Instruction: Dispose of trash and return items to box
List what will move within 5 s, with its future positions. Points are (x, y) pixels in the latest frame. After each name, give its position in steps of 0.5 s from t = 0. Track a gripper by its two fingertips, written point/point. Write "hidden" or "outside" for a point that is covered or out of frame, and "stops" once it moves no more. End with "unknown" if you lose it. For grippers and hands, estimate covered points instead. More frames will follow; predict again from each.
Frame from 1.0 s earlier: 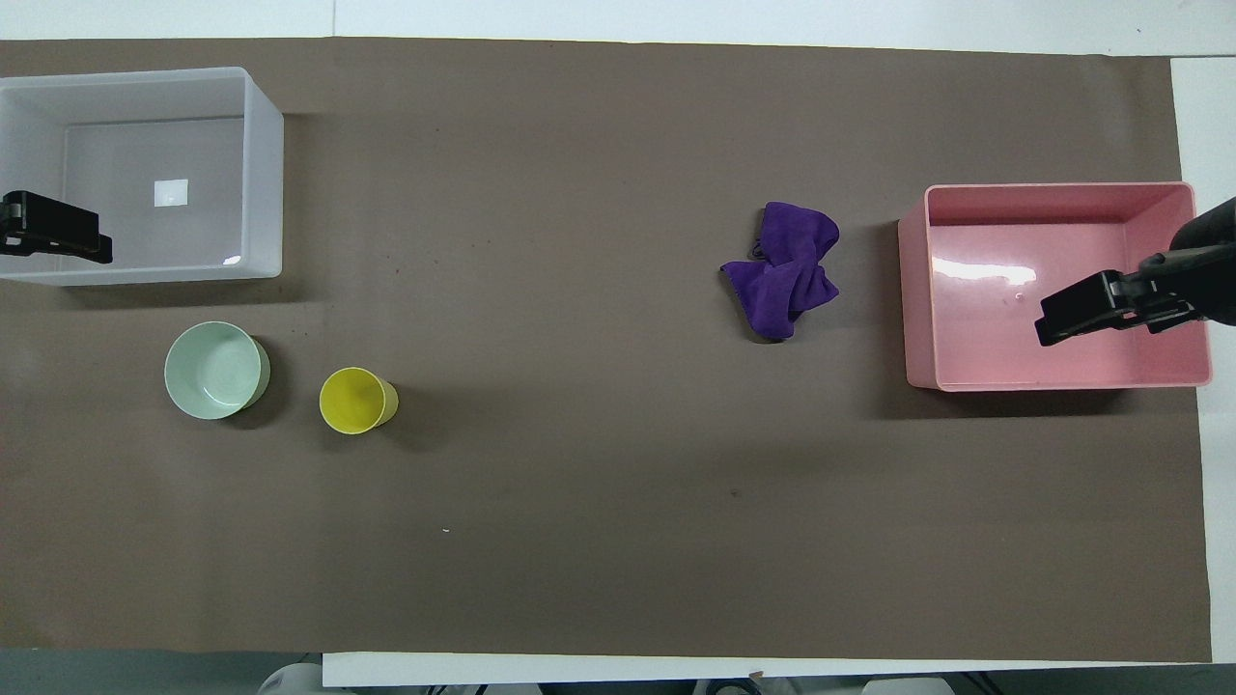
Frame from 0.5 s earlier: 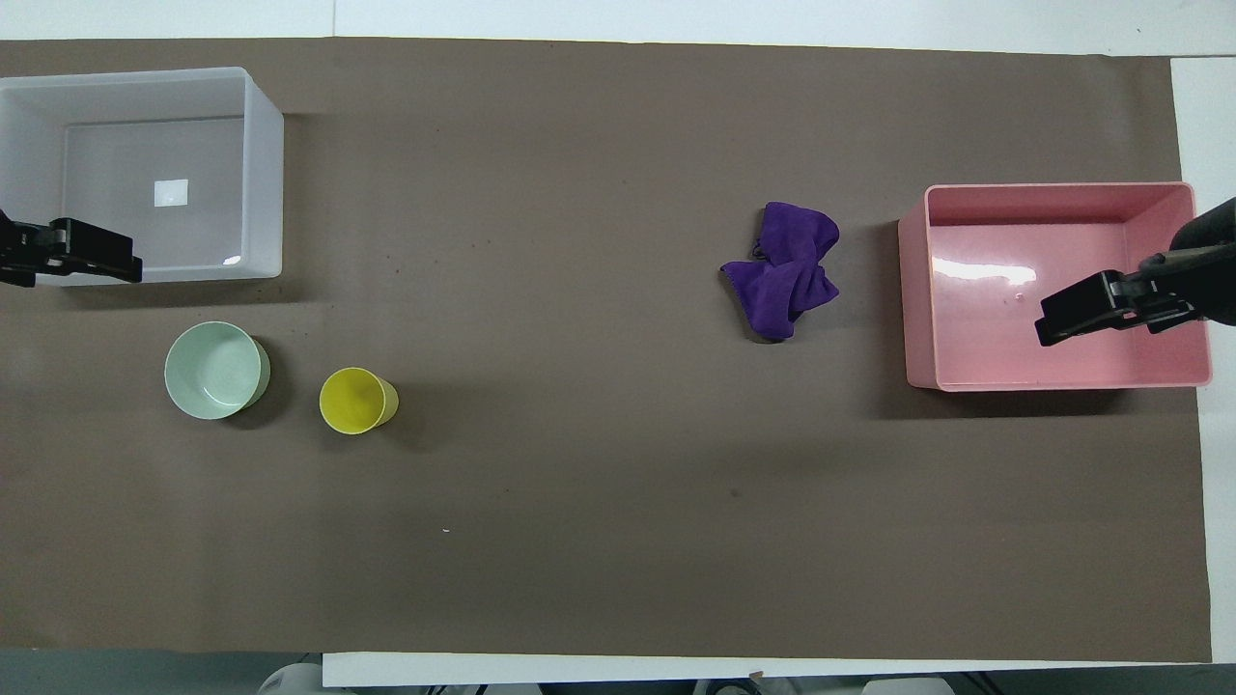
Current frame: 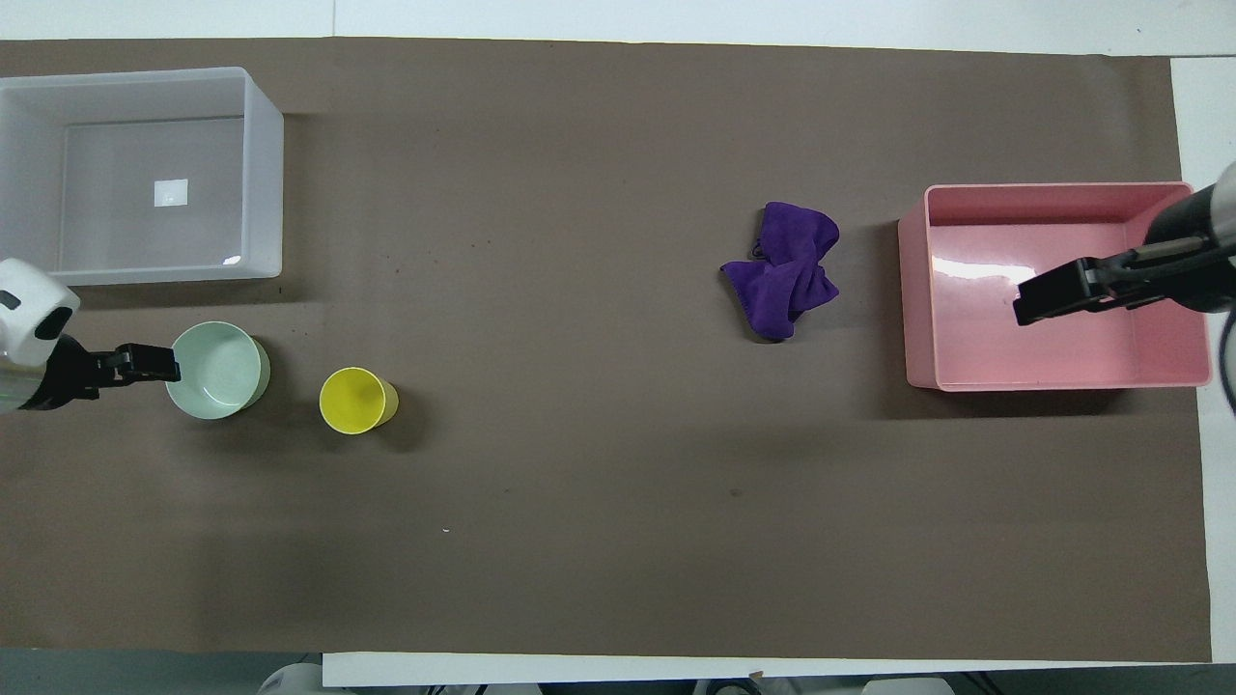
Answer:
mint green bowl: (216, 369) (216, 369) (214, 371) (136, 305) (138, 191) (181, 180) stops
yellow cup: (357, 400) (357, 400) (357, 400) (357, 400) (357, 400) (357, 400) (357, 400) (357, 400) (357, 400) (346, 375) (322, 320)
purple cloth: (782, 270) (782, 270) (782, 270) (783, 269) (832, 253) (938, 234) (1026, 254) (1013, 288) (983, 307) stops
robot's left gripper: (166, 367)/(88, 383) (206, 394)/(156, 409) (182, 383)/(178, 384) (73, 320)/(71, 321) (96, 157)/(94, 158) (152, 189)/(149, 191) (150, 159)/(95, 180) (275, 301)/(192, 327) (330, 396)/(258, 418) (351, 408)/(312, 422) (317, 357)/(315, 358)
robot's right gripper: (1128, 302)/(1026, 316) (914, 240)/(835, 261) (827, 243)/(759, 261) (804, 267)/(772, 275) (815, 239)/(809, 240) (930, 220)/(922, 220) (1052, 245)/(1044, 246) (1030, 283)/(1019, 284) (1053, 277)/(986, 282) (1085, 257)/(1000, 271) (1144, 289)/(1050, 305)

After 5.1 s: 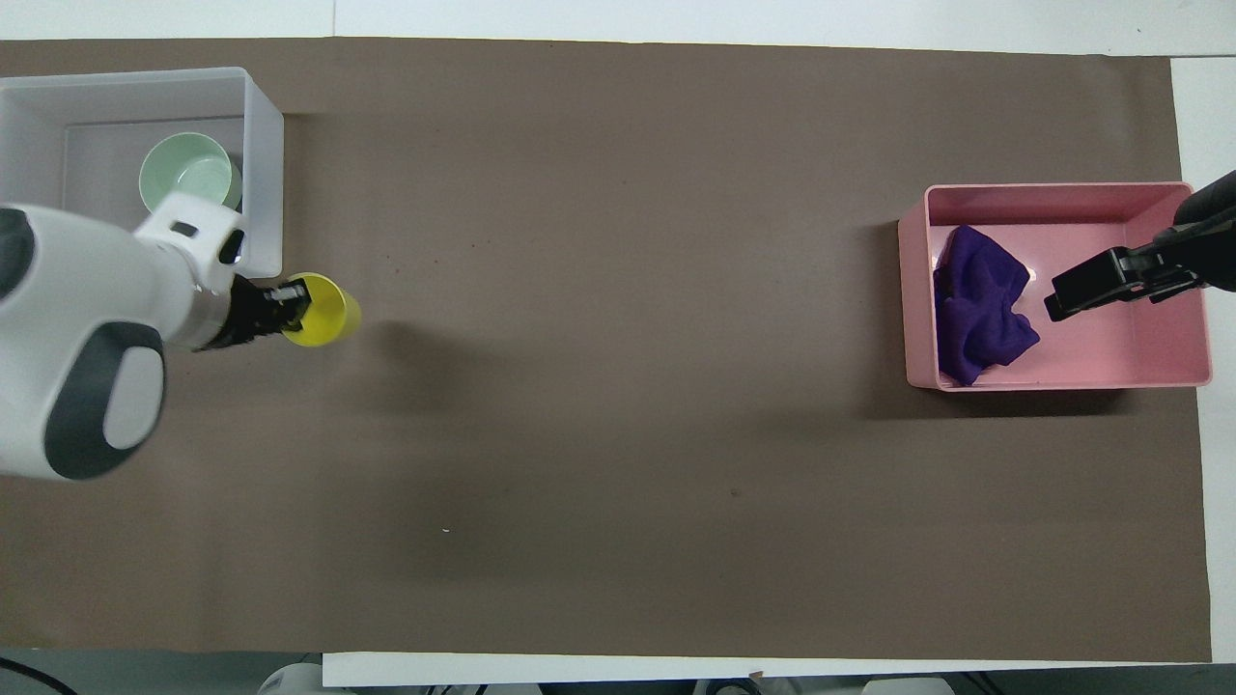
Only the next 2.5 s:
yellow cup: (317, 309) (158, 157) (167, 175) (174, 189) stops
robot's left gripper: (291, 321)/(289, 322) (108, 163)/(106, 165) (142, 195)/(140, 197) (166, 179)/(131, 206) (127, 212)/(38, 243) (69, 250)/outside

